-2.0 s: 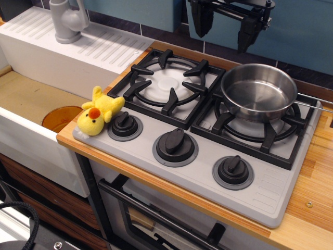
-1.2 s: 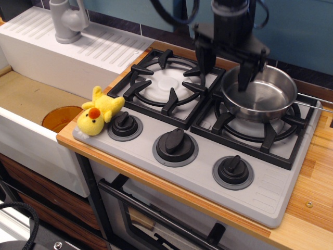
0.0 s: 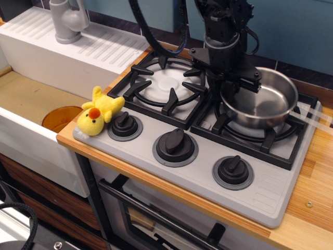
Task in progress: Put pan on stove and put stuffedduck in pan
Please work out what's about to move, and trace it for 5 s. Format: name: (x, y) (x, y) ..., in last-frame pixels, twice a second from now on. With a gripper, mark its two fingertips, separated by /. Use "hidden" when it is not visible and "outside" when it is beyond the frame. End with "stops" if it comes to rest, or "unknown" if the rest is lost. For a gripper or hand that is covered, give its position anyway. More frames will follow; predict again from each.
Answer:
steel pan with wire handle: (260, 98) (257, 103) (245, 81) (225, 40) (193, 36) (178, 52) (162, 68) (161, 71) (161, 74) stops
black robot gripper: (217, 97)/(226, 102) (216, 97)/(225, 102) (206, 71)/(215, 76) (187, 28)/(194, 31) (159, 25)/(166, 28) (146, 41)/(153, 44) (132, 57)/(139, 60) (134, 39)/(149, 48) (136, 21)/(160, 35) (131, 16)/(158, 32) (96, 23)/(127, 42)

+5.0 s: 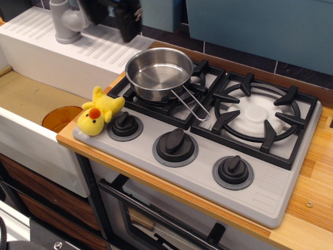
yellow stuffed duck: (99, 112) (99, 112) (99, 112) (100, 111) (96, 102) (91, 98) (80, 64) (107, 26) (137, 41) (159, 71) (163, 70)
black robot gripper: (96, 23)/(127, 42) (73, 65)/(101, 87) (85, 102)/(104, 122) (87, 114)/(104, 131) (92, 103)/(108, 116) (86, 98)/(101, 112) (73, 67)/(86, 81) (100, 32)/(112, 43) (123, 36)/(140, 50) (128, 42)/(157, 60) (130, 34)/(163, 52)

